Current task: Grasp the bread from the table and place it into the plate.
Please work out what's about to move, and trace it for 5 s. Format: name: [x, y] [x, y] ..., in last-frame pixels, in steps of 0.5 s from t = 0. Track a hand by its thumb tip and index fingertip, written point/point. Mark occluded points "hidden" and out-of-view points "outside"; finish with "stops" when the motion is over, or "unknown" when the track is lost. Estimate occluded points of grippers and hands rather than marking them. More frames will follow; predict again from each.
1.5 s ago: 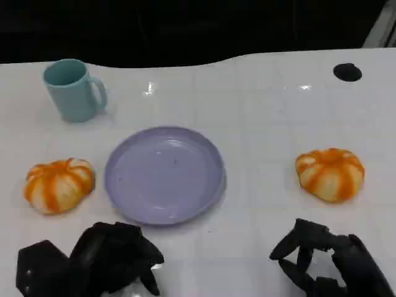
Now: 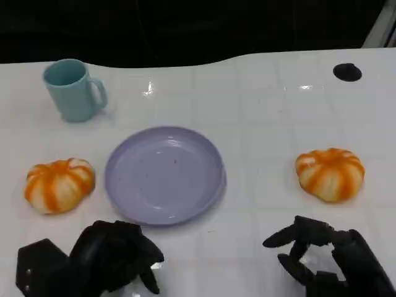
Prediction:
orange striped bread bun: [330, 174] [330, 174] [330, 174] [330, 174] [329, 172] [327, 170] [327, 170] [327, 166] [274, 135] [199, 143] [176, 157]
right black robot hand: [278, 256]/[264, 244] [294, 246]/[279, 200] [314, 233]/[299, 166] [321, 214]/[308, 145] [323, 207]/[312, 143] [324, 200]/[316, 142] [321, 194]/[311, 161] [321, 196]/[312, 161] [271, 165]/[261, 134] [202, 171]/[186, 138] [179, 184]/[162, 153]

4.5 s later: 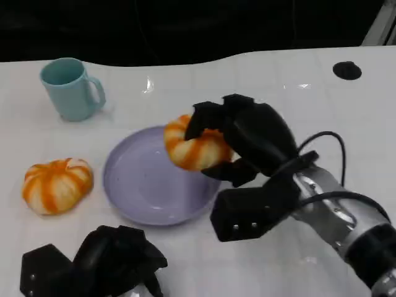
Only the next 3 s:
orange striped bread bun: [199, 143] [176, 157] [165, 175] [157, 192] stops
right black robot hand: [202, 171]/[186, 138] [179, 184]/[162, 153] [170, 185]/[149, 141] [163, 182]/[139, 123] [183, 196]/[160, 132] [228, 213]/[208, 174] [258, 237]/[249, 236]

